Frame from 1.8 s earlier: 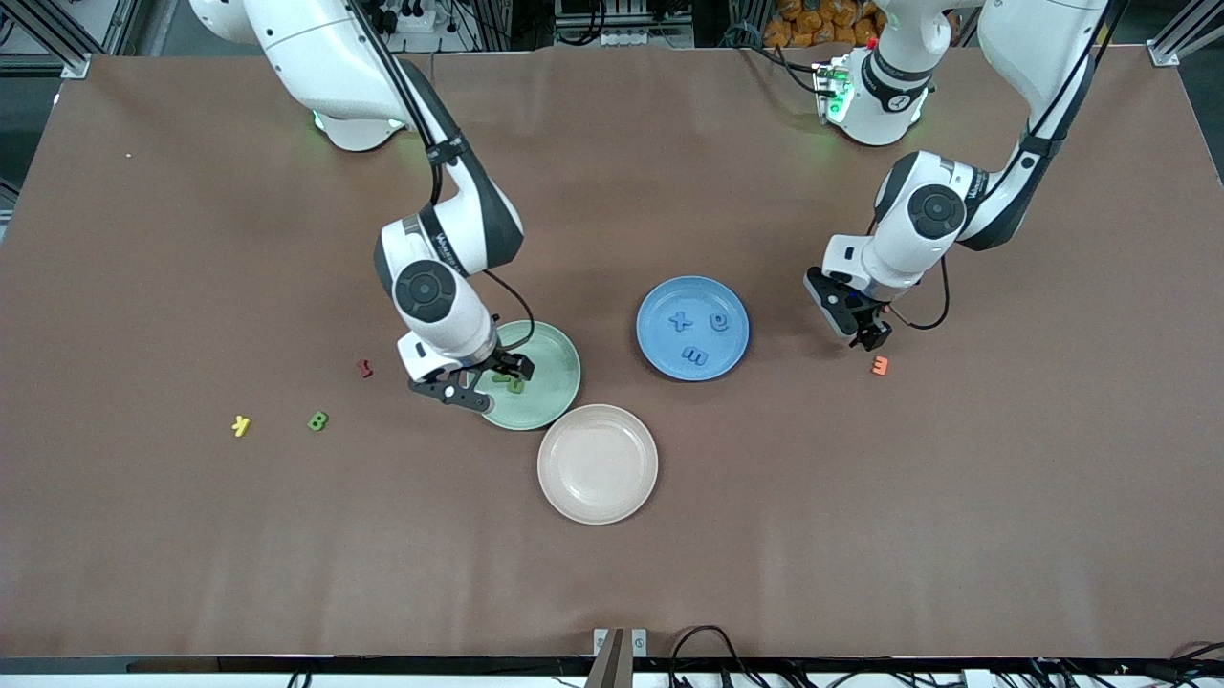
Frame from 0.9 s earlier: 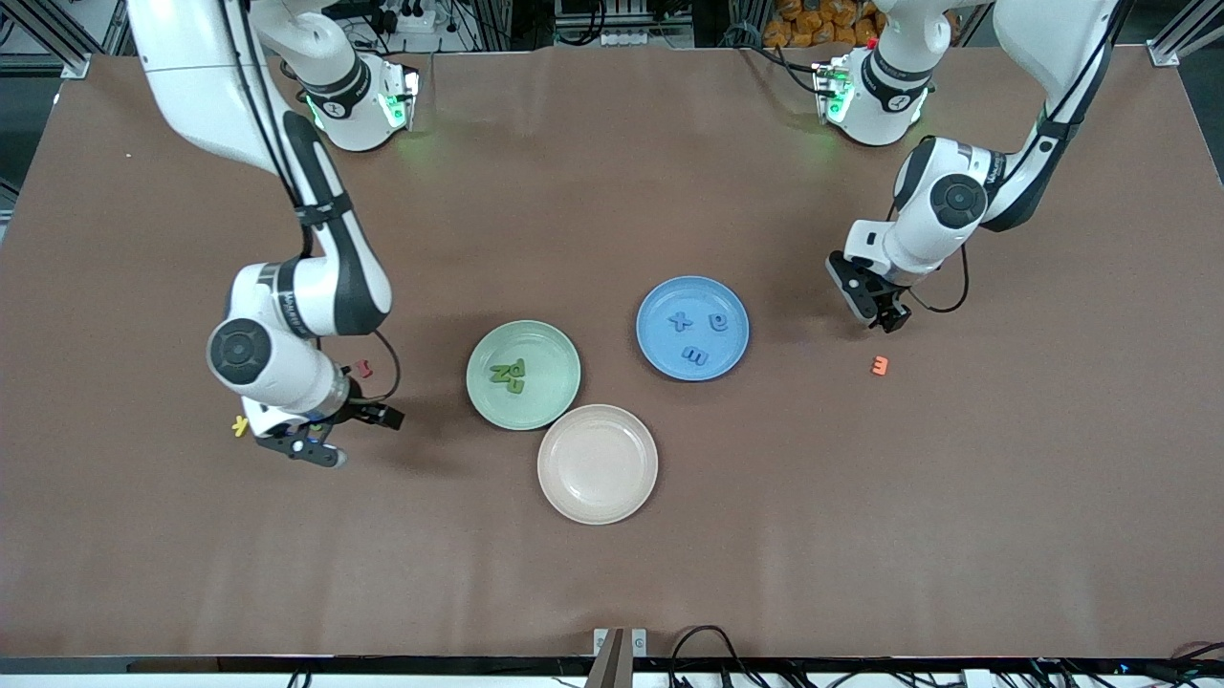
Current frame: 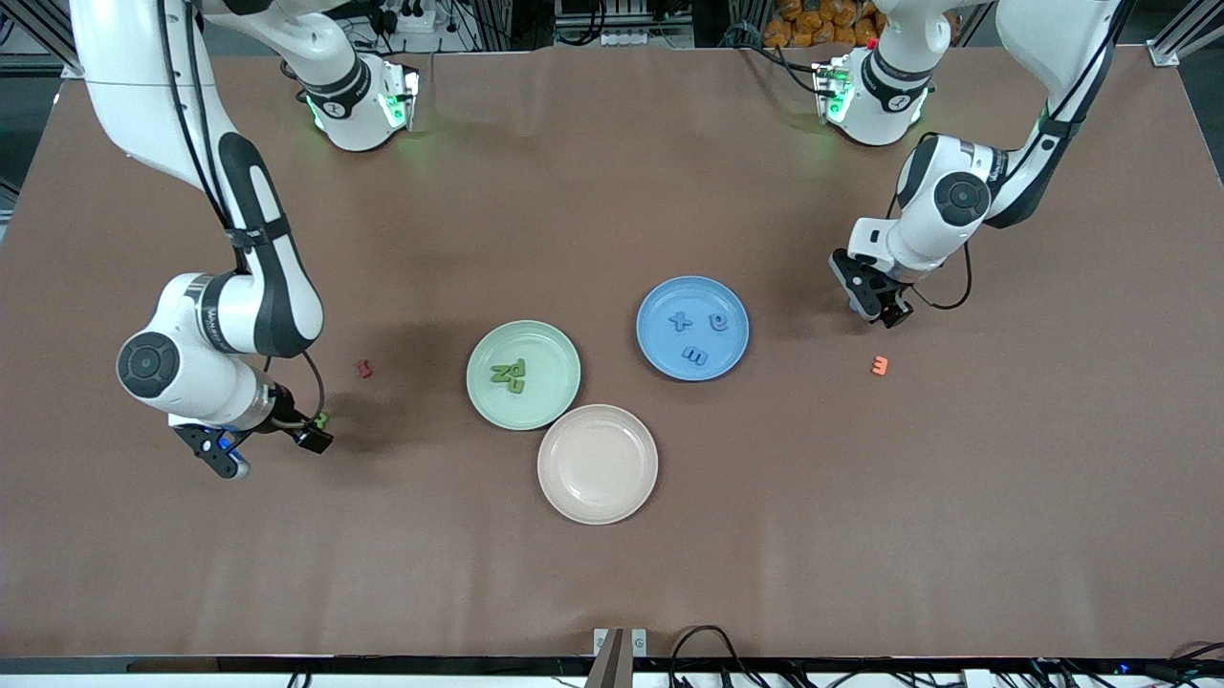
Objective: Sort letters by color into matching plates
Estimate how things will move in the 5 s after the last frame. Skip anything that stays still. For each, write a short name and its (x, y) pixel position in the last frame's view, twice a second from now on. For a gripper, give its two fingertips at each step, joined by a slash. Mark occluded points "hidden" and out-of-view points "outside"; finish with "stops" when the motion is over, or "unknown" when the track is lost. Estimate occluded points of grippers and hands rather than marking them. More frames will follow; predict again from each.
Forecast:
robot's left gripper: (851, 284)/(874, 320) (847, 285)/(868, 318) (848, 290)/(863, 314) (850, 295)/(859, 310) (849, 301)/(858, 316) (843, 320)/(854, 335) (824, 324)/(836, 338) (799, 322)/(812, 336) (783, 321)/(798, 334) (753, 311)/(768, 323) (718, 306)/(734, 316)
robot's right gripper: (292, 408)/(327, 440) (288, 412)/(320, 446) (289, 412)/(319, 446) (294, 409)/(324, 442) (310, 415)/(330, 436) (314, 417)/(330, 433) (317, 422)/(327, 431) (317, 422)/(328, 431) (317, 426)/(330, 432) (347, 423)/(361, 427) (393, 414)/(408, 417)

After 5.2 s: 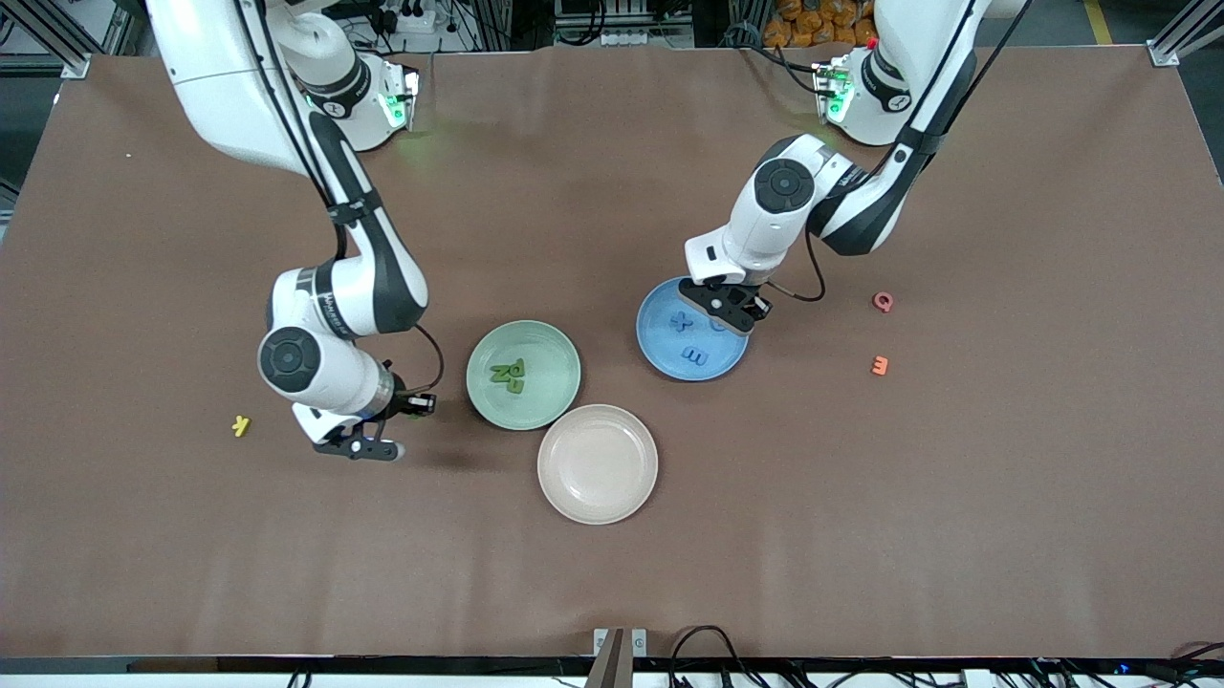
robot's left gripper: (709, 309)/(726, 319) (688, 309)/(704, 318) (676, 304)/(713, 326) (672, 303)/(715, 328) (673, 305)/(716, 330) (706, 318)/(754, 340) (765, 334)/(820, 351) (845, 342)/(909, 351) (928, 332)/(1000, 333) (987, 315)/(1065, 310) (1016, 288)/(1096, 283)
robot's right gripper: (408, 409)/(423, 410) (446, 394)/(462, 394) (482, 377)/(497, 375) (501, 365)/(518, 363) (483, 370)/(528, 363) (406, 405)/(458, 397) (298, 420)/(352, 412) (218, 421)/(274, 415) (170, 410)/(231, 405) (117, 337)/(184, 341) (71, 279)/(143, 286)

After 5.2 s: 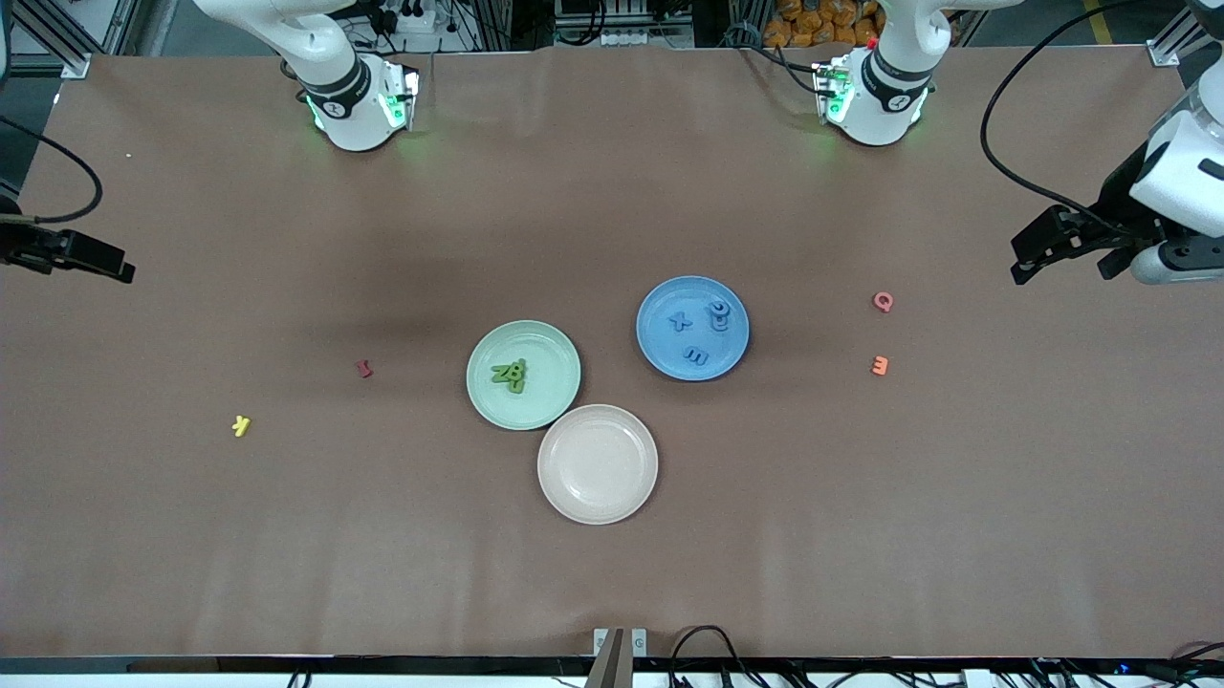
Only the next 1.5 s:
robot's left gripper: (1019, 280)/(1097, 274) (1021, 269)/(1098, 263) (1030, 266)/(1108, 259) (1042, 266)/(1121, 260)
robot's right gripper: (58, 268)/(131, 276) (41, 259)/(117, 267) (28, 266)/(106, 274) (27, 272)/(105, 280)

